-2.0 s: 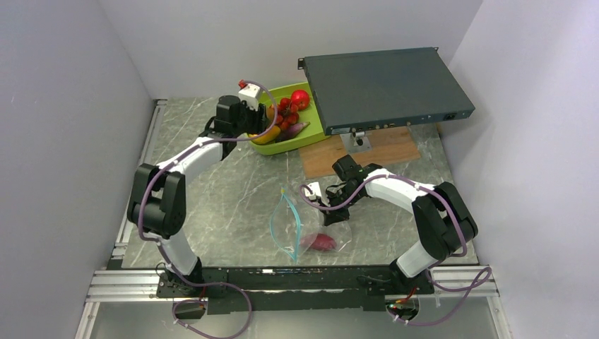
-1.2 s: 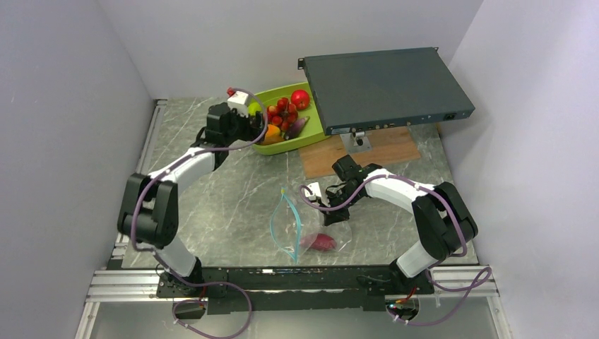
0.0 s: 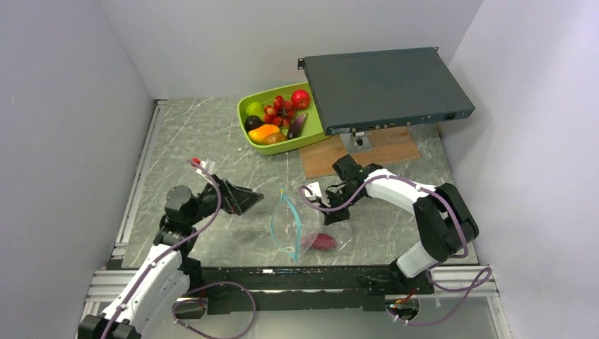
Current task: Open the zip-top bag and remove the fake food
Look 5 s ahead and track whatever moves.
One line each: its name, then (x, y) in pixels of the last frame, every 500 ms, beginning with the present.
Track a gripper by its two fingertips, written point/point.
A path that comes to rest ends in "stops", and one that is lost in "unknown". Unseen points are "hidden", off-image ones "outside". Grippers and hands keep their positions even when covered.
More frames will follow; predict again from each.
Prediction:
clear zip-top bag with blue seal: (310, 228) (310, 228) (310, 227) (310, 226) (307, 224) (306, 222) (303, 218) (301, 215) (300, 214) (299, 214) (300, 219)
purple-red fake sweet potato: (320, 242) (320, 242) (320, 241) (319, 240) (319, 238) (314, 233) (311, 227) (309, 225) (308, 225) (308, 226) (312, 228)
robot's left gripper: (251, 191)/(262, 195) (267, 208)/(276, 212) (277, 215)/(284, 225) (283, 223)/(289, 233) (283, 229)/(289, 236) (284, 228)/(290, 237) (280, 213)/(285, 226) (281, 222)/(283, 232) (282, 211)/(284, 216) (288, 217)/(289, 225) (298, 224)/(298, 237)
robot's right gripper: (325, 224)/(325, 223) (325, 224)/(325, 223) (325, 224)/(325, 222) (334, 226)/(329, 202) (332, 245)/(324, 227) (327, 230)/(326, 225) (328, 224)/(328, 223) stops

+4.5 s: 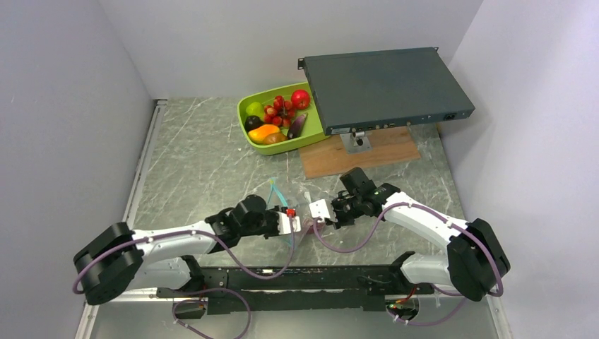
purple-red fake sweet potato: (308, 226) (312, 228) (314, 230) (310, 229) (307, 226) (304, 226) (305, 227) (306, 228) (305, 227) (301, 223) (292, 213)
robot's left gripper: (290, 217)/(291, 225) (298, 224)/(298, 238) (298, 226)/(298, 246) (300, 225)/(301, 247) (297, 215)/(301, 235) (289, 207)/(296, 226) (295, 214)/(299, 226) (295, 218)/(298, 235) (298, 223)/(300, 235) (299, 227)/(299, 232) (291, 216)/(293, 219)
robot's right gripper: (326, 223)/(326, 223) (326, 223)/(326, 221) (328, 236)/(323, 223) (319, 229)/(317, 222) (315, 225)/(314, 221) (320, 232)/(318, 222) (321, 230)/(320, 225) (322, 232)/(320, 225) (323, 229)/(323, 228) (323, 226)/(323, 225) (323, 220)/(323, 219)

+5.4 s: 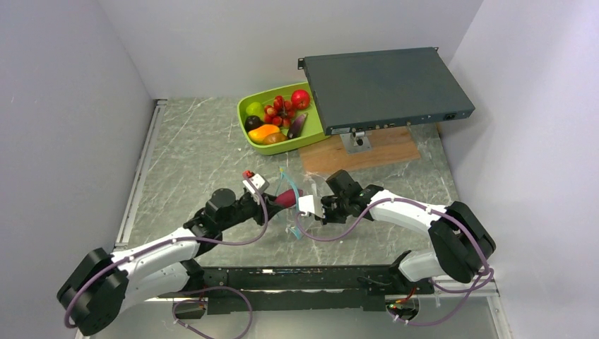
clear zip-top bag with blue seal: (302, 204) (309, 201) (313, 198) (315, 196) (319, 193) (331, 187) (357, 180) (393, 178) (393, 181) stops
purple-red fake sweet potato: (287, 199) (272, 187) (259, 141) (259, 124) (260, 113) stops
robot's left gripper: (279, 201)/(283, 205) (263, 192)/(268, 196) (250, 149)/(256, 150) (253, 115)/(261, 113) (239, 124)/(262, 119) (224, 131)/(248, 130) (223, 157)/(247, 167) (217, 161)/(242, 172) (217, 160)/(242, 172) (212, 159)/(237, 170) (211, 159)/(236, 170)
robot's right gripper: (324, 218)/(324, 218) (331, 215)/(330, 215) (336, 214)/(336, 213) (338, 213)/(337, 213) (341, 212)/(341, 211) (350, 207)/(350, 206) (376, 196)/(377, 195) (404, 193)/(409, 188) (403, 191)/(429, 176) (397, 175)/(423, 168) (399, 166)/(426, 163)

